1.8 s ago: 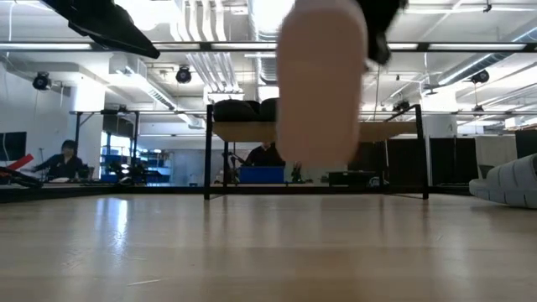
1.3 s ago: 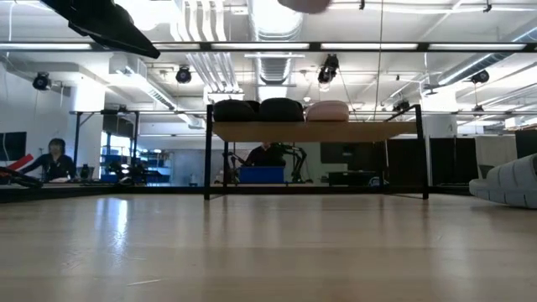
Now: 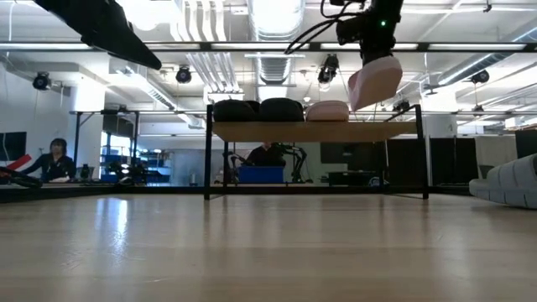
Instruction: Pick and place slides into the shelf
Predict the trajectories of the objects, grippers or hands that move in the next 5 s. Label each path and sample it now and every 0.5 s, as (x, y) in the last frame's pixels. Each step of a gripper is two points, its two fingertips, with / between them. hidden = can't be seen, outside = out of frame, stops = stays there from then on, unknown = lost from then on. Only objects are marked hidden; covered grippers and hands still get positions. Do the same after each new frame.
pink slide sandal: (375, 84) (375, 96) (376, 105) (379, 108) (378, 108) (378, 108) (378, 108) (384, 104) stops
robot's left gripper: (158, 63)/(157, 62) (156, 68)/(156, 68) (156, 71)/(157, 71) (156, 71)/(156, 71) (156, 71)/(156, 72) (156, 73)/(156, 74) (156, 73)/(156, 74) (153, 81)/(153, 82) (155, 80)/(155, 80) stops
robot's right gripper: (366, 79)/(366, 79) (362, 96)/(362, 96) (366, 109)/(366, 108) (368, 111)/(366, 106) (370, 85)/(372, 77) (369, 103)/(370, 95) (378, 105)/(377, 97) (394, 101)/(393, 93) (372, 99)/(374, 91) (385, 103)/(387, 96) (394, 100)/(397, 95)

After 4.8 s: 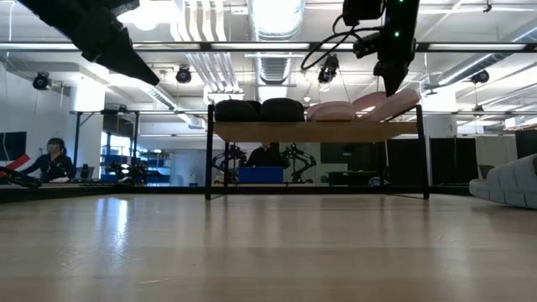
pink slide sandal: (386, 107) (386, 107) (386, 107) (384, 108) (377, 110) (375, 110) (375, 110) (375, 110) (376, 110) stops
robot's right gripper: (388, 98)/(391, 91) (406, 93)/(413, 89) (419, 84)/(420, 84) (395, 110)/(395, 110) (405, 106)/(406, 105) (342, 69)/(342, 70) (347, 101)/(347, 101) (369, 89)/(370, 89) (379, 104)/(379, 104) (394, 106)/(394, 106) (345, 85)/(345, 85)

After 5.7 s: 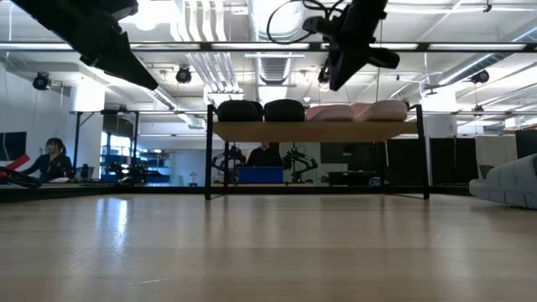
robot's left gripper: (153, 83)/(155, 83) (153, 83)/(155, 83) (153, 83)/(155, 83) (153, 83)/(155, 83) (153, 83)/(155, 83) (152, 84)/(154, 84) (153, 84)/(154, 84) (154, 84)/(152, 80) (145, 90)/(136, 82) (138, 92)/(127, 80) (140, 89)/(130, 75)
robot's right gripper: (332, 93)/(332, 93) (336, 104)/(336, 104) (334, 101)/(334, 101) (379, 85)/(380, 85) (393, 90)/(394, 90) (392, 104)/(392, 104) (378, 89)/(379, 89) (387, 20)/(387, 21) outside outside outside

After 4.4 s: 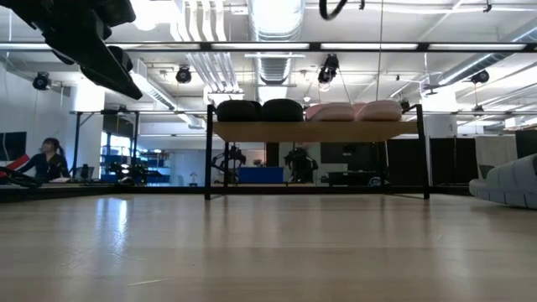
grey slide sandal: hidden hidden hidden hidden hidden hidden hidden (454, 99) (334, 132) (302, 171) (292, 182)
grey slide sandal: (519, 183) (519, 183) (519, 183) (519, 183) (519, 183) (519, 183) (516, 184) (505, 187) stops
robot's right gripper: outside outside outside outside outside outside outside (422, 79)/(422, 79) (318, 130)/(318, 130) (294, 161)/(295, 156) (296, 138)/(299, 130)

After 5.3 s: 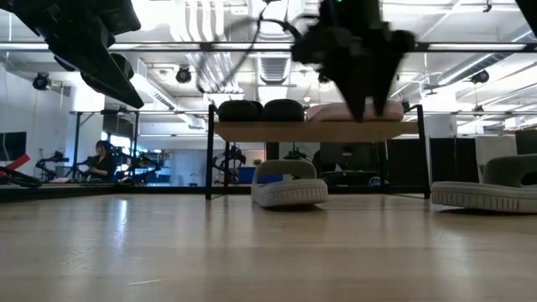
grey slide sandal: (505, 187) (505, 187) (505, 187) (506, 185) (505, 179) (503, 180) (394, 116) (378, 159) (379, 185) stops
robot's right gripper: (355, 125)/(371, 120) outside outside outside outside outside (383, 128)/(383, 127) (358, 159)/(357, 157) (357, 160)/(351, 149) (358, 135)/(356, 125) (402, 127)/(417, 128)

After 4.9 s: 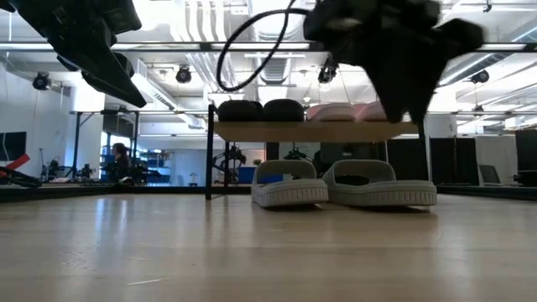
grey slide sandal: (379, 185) (379, 185) (356, 179) (341, 180) (337, 182) stops
robot's right gripper: (392, 121)/(409, 122) (438, 175)/(439, 175) (388, 200)/(389, 200) (355, 192)/(355, 192) (351, 183)/(352, 183) (292, 212)/(293, 212) (273, 201)/(273, 201) (276, 192)/(277, 192) (342, 179)/(343, 179) (343, 188)/(344, 188) (336, 187)/(336, 187)

